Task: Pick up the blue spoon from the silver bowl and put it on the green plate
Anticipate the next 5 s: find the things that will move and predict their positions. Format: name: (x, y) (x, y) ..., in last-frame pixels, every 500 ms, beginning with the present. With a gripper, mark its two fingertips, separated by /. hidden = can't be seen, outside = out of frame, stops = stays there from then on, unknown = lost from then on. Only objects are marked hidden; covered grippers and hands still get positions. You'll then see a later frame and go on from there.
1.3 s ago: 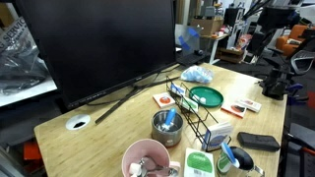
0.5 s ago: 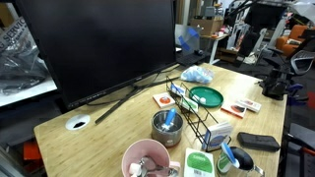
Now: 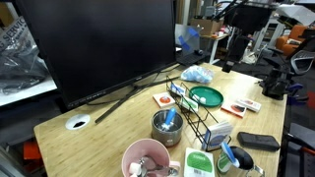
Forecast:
gripper: (226, 60)/(225, 71) (225, 60)/(225, 71) (202, 70)/(211, 83) (183, 92)/(199, 107) (181, 92)/(198, 107) (170, 104)/(191, 118) (165, 109)/(185, 121) (163, 112)/(182, 122) (163, 116)/(181, 125) stops

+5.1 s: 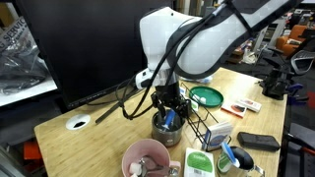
blue-handled spoon: (168, 120) (168, 121) (168, 121) (167, 121) (165, 120) (163, 115) (161, 105) (165, 89) (191, 71) (199, 71) (209, 71)
gripper: (164, 116)/(182, 123) (163, 116)/(182, 121) (161, 117)/(178, 122) (162, 119)/(173, 121) (163, 120)/(174, 122) (162, 117)/(167, 118) (161, 105)/(166, 107) (164, 82)/(167, 85) (189, 70)/(191, 72) (199, 71)/(200, 73) (203, 71)/(204, 73)

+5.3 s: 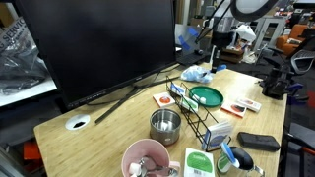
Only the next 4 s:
blue-handled spoon: (215, 70) (217, 73) (220, 76) (217, 82) (211, 91) (207, 92) (205, 96) stops
gripper: (213, 70)/(213, 72) (221, 76)/(219, 78) (221, 76)/(219, 78) (220, 85)/(218, 87) (211, 90)/(209, 92) (206, 92)/(205, 94) (207, 90)/(202, 95) (215, 81)/(206, 86) (216, 82)/(208, 86)

